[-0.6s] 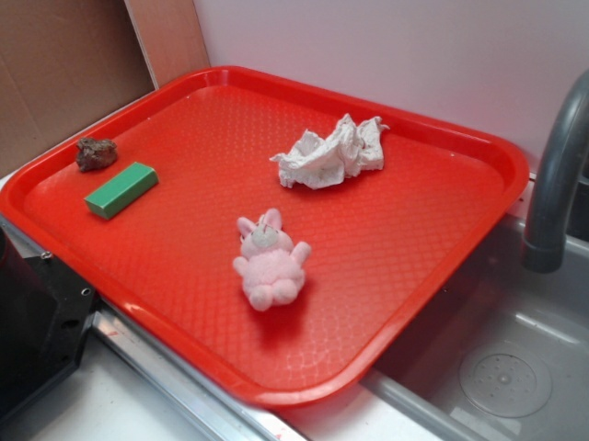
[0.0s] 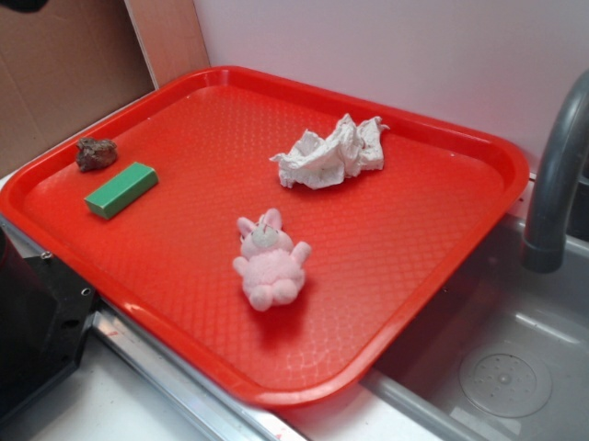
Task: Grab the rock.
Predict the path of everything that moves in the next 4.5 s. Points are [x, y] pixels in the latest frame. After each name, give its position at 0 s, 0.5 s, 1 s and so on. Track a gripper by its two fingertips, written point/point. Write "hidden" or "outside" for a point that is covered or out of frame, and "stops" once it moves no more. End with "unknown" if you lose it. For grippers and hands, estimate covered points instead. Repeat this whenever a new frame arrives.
brown rock: [96, 154] [96, 154] [96, 154] [96, 154] [96, 154] [100, 151] [104, 148] [111, 139] [129, 110] [143, 87]
black robot gripper: outside outside [0, 110]/[50, 86] [19, 138]/[74, 119] [45, 157]/[96, 142] [62, 156]/[107, 143] [79, 154]/[119, 143] [96, 147]/[131, 139] [110, 112]/[145, 116] [121, 85]/[156, 97]

